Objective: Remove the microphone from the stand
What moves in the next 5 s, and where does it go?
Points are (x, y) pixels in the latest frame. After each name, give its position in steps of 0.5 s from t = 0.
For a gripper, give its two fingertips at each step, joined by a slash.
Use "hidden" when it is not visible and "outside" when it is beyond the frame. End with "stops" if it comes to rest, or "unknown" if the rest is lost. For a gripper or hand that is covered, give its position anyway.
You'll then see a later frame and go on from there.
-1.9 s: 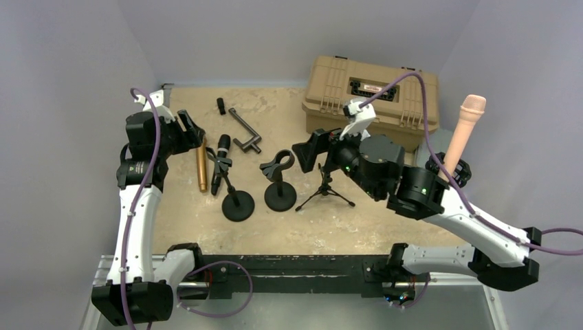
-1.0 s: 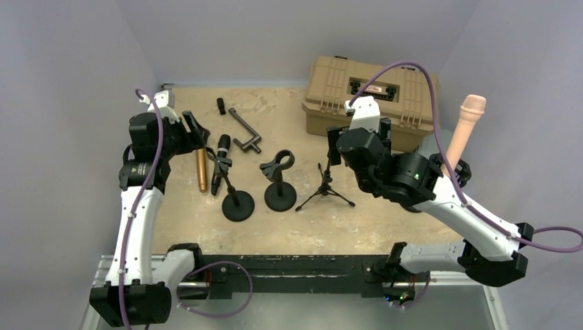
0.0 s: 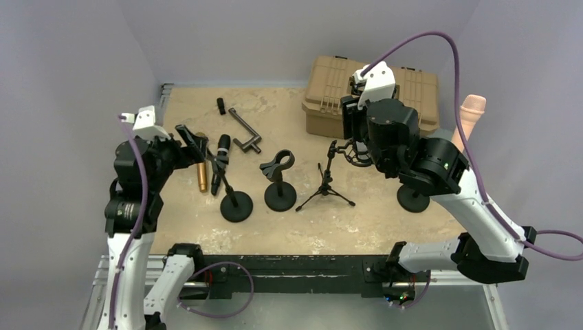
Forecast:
white microphone: (361, 126) (355, 98) (318, 129) (276, 173) (258, 166) (185, 144) (162, 157) (177, 163) (187, 161) (192, 169) (194, 171)
robot's left gripper: (182, 141)/(205, 138) (175, 131)/(200, 130) (249, 142)/(260, 158) (279, 162)/(287, 176) (275, 164)/(280, 172) (169, 116)/(182, 117) (143, 140)/(154, 136) (171, 154)/(180, 151) (185, 163)/(193, 160) (189, 166)/(199, 163) (189, 167)/(202, 162)
robot's right gripper: (348, 110)/(368, 105) (347, 71)/(368, 66) (314, 91)/(329, 82) (270, 149)/(277, 140) (272, 148)/(281, 136) (341, 139)/(348, 120) (347, 144)/(358, 129) (371, 145)/(379, 130) (362, 150)/(371, 136) (358, 152)/(367, 138) (357, 152)/(366, 138)

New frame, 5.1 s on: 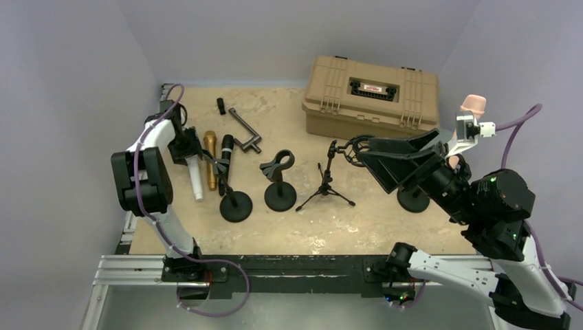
robot's left gripper: (188, 164)/(201, 159) (171, 138)/(189, 132) (191, 126)/(210, 125) (219, 123)/(239, 131) (234, 129)/(252, 142) (244, 135)/(261, 151) (251, 140)/(266, 157) (258, 145)/(272, 164) (269, 153)/(282, 174) (303, 148)/(321, 169) (315, 143)/(331, 157)
robot's right gripper: (356, 150)/(366, 138) (337, 151)/(358, 145) (318, 169)/(339, 157) (301, 214)/(317, 208) (307, 199)/(320, 202) (319, 190)/(329, 197) (330, 173)/(335, 178) (324, 175)/(328, 178) (322, 176)/(326, 178) (321, 176)/(324, 177) (319, 172)/(323, 171)

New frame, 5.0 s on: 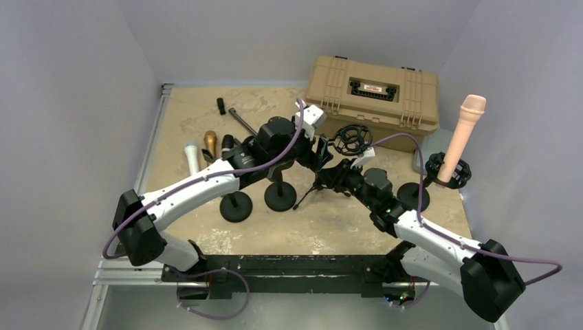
robot's left gripper: (316, 143)/(332, 155) (321, 141)/(326, 144) (320, 141)/(325, 144) (319, 141)/(325, 144) (319, 140)/(324, 143) (318, 140)/(323, 142) (319, 140)/(325, 143) stops
robot's right gripper: (319, 171)/(323, 171) (317, 172)/(327, 171) (321, 173)/(327, 176) (320, 172)/(323, 176) (316, 171)/(319, 173) (319, 168)/(320, 168) (320, 168)/(325, 168) (323, 169)/(330, 170) (320, 171)/(321, 171) (321, 171)/(324, 171) (324, 165)/(335, 166)

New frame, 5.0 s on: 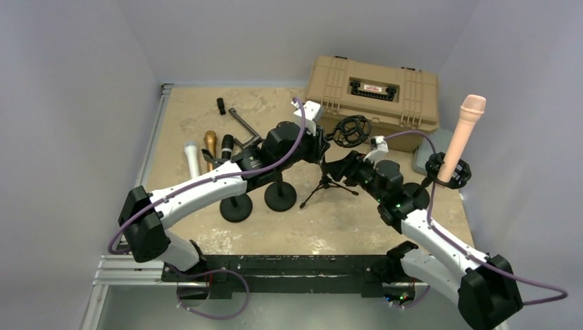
robot's left gripper: (323, 142)/(329, 145) (325, 143)/(331, 146) (330, 144)/(335, 147) (330, 154)/(340, 159) (316, 157)/(337, 167) (322, 142)/(342, 145) (326, 145)/(342, 147) (318, 142)/(338, 144) (318, 142)/(338, 144) (313, 141)/(333, 142) (315, 139)/(334, 141)
robot's right gripper: (325, 165)/(336, 166) (323, 170)/(327, 171) (326, 172)/(328, 172) (322, 179)/(334, 179) (327, 179)/(335, 182) (326, 179)/(332, 181) (326, 178)/(331, 180) (327, 178)/(330, 179) (328, 175)/(329, 176) (326, 171)/(330, 171) (322, 183)/(332, 184)

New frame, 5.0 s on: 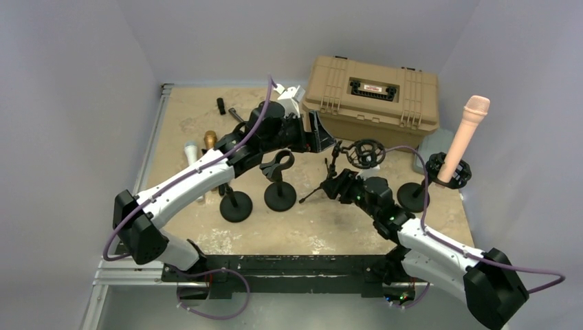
robot's left gripper: (315, 139)/(334, 141) (321, 145)/(340, 146) (324, 150)/(342, 154) (303, 133)/(321, 147) (261, 133)/(283, 152) (237, 133)/(263, 149) (180, 159)/(208, 161) (192, 170)/(216, 164) (195, 165)/(217, 157) (206, 166)/(220, 158) (211, 187)/(225, 179)
robot's right gripper: (321, 184)/(332, 185) (318, 186)/(328, 190) (316, 210)/(328, 217) (324, 232)/(336, 233) (339, 220)/(348, 207) (327, 180)/(342, 168) (313, 176)/(325, 165) (322, 181)/(332, 166) (321, 180)/(330, 166) (320, 181)/(330, 167) (316, 179)/(326, 167)

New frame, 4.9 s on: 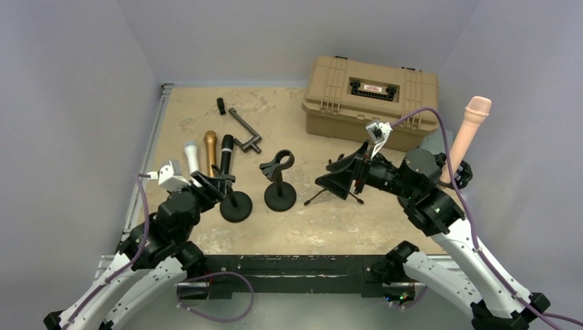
pink microphone: (465, 138) (465, 138) hidden (465, 138) (465, 138) hidden hidden (423, 104) (332, 136) stops
robot's left gripper: (210, 186)/(224, 179) (196, 178)/(222, 173) (227, 133)/(255, 146) (250, 145)/(273, 164) (245, 143)/(267, 164) (251, 145)/(271, 166) (255, 145)/(276, 166) (260, 154)/(277, 174) (296, 172)/(307, 183) (310, 158)/(322, 166) (328, 160)/(332, 164)
robot's right gripper: (316, 179)/(326, 167) (316, 163)/(329, 150) (394, 123)/(426, 127) (436, 135)/(467, 149) (446, 137)/(474, 152) (461, 133)/(470, 137) (484, 104)/(497, 111) (389, 91)/(398, 90) (327, 132)/(330, 130) (324, 135)/(325, 133) (327, 137)/(328, 134)

